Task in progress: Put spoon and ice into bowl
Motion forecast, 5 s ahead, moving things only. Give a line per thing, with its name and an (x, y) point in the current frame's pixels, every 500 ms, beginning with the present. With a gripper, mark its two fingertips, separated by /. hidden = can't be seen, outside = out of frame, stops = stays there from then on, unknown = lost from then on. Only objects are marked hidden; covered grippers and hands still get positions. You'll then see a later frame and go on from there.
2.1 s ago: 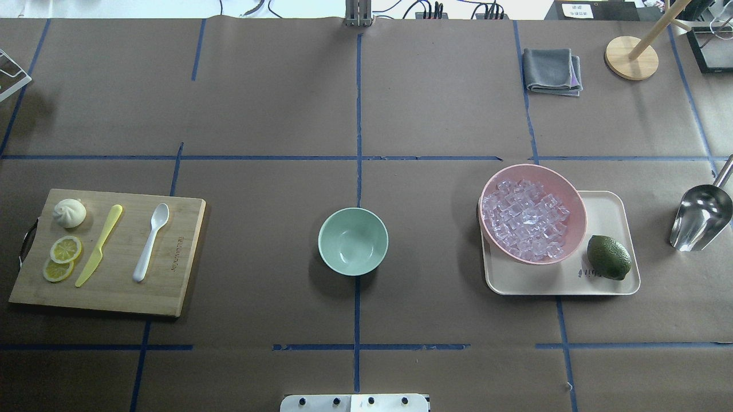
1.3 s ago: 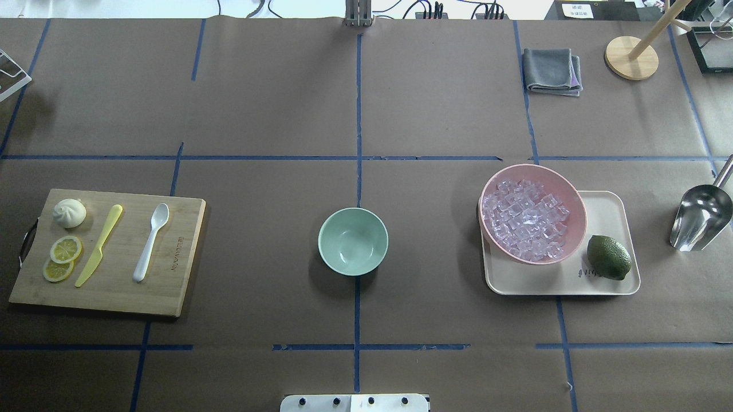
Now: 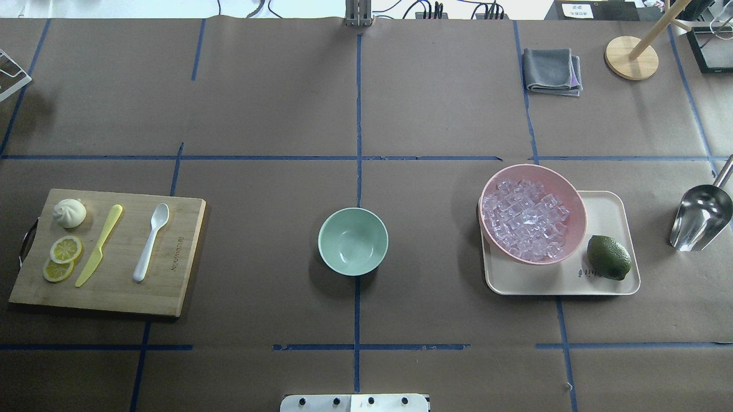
white plastic spoon: (151, 241) (151, 241) (151, 241) (151, 241) (151, 241) (151, 241) (151, 241) (149, 241) (158, 238) (185, 233) (267, 263)
robot's left gripper: outside (33, 193)/(71, 202) (113, 215)/(151, 226) (134, 228)/(169, 239) (137, 231)/(167, 240) (138, 232)/(165, 241) (140, 233)/(164, 240) (145, 236)/(159, 240) (152, 237)/(157, 238) (190, 229)/(197, 230) (267, 258)/(275, 258)

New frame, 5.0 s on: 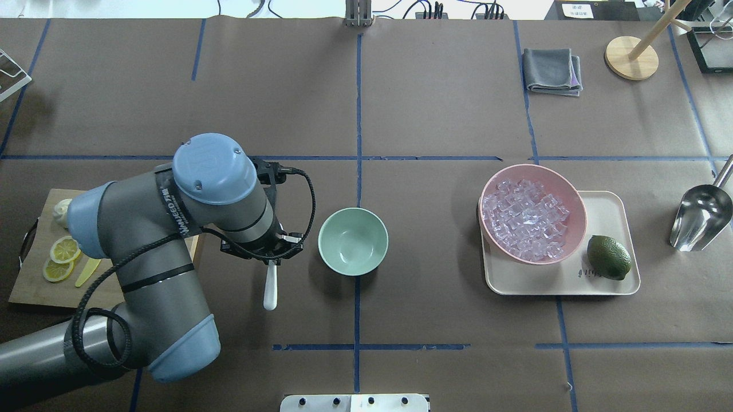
white plastic spoon: (273, 265) (312, 264) (350, 262) (357, 258) stops
robot's left gripper: (271, 260)/(278, 260) (337, 261)/(344, 261) (346, 258)/(353, 258) (356, 251)/(363, 251) (350, 249)/(369, 249) (335, 232)/(363, 231) (262, 214)/(293, 212) (200, 210)/(231, 211) stops
robot's right gripper: outside outside outside outside outside outside (634, 180)/(680, 183) (543, 208)/(588, 207) (509, 217)/(552, 215) (508, 220)/(546, 218) (511, 220)/(544, 219)

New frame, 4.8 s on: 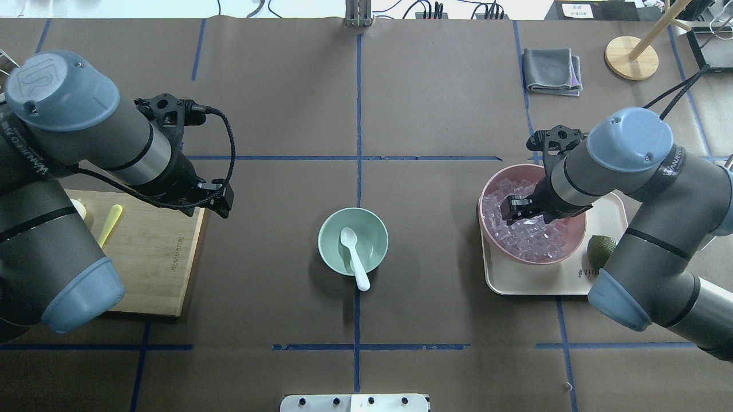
clear ice cube: (519, 215) (518, 215) (514, 214) (443, 223) (378, 229) (351, 231) (355, 233) stops
robot's left gripper: (195, 211)/(227, 213) (194, 212)/(228, 213) (184, 209)/(233, 212) (183, 208)/(232, 210) (180, 209)/(229, 211) (180, 210)/(229, 212) (180, 211)/(229, 213) (168, 207)/(217, 211) (91, 183)/(139, 195) outside/(15, 170) outside
robot's right gripper: (510, 220)/(545, 219) (517, 221)/(539, 220) (518, 219)/(529, 218) (454, 222)/(465, 223) (376, 239)/(387, 241) (352, 238)/(363, 241) (343, 238)/(362, 242) (360, 214)/(404, 226) (500, 175)/(544, 186) (644, 173)/(688, 172) outside

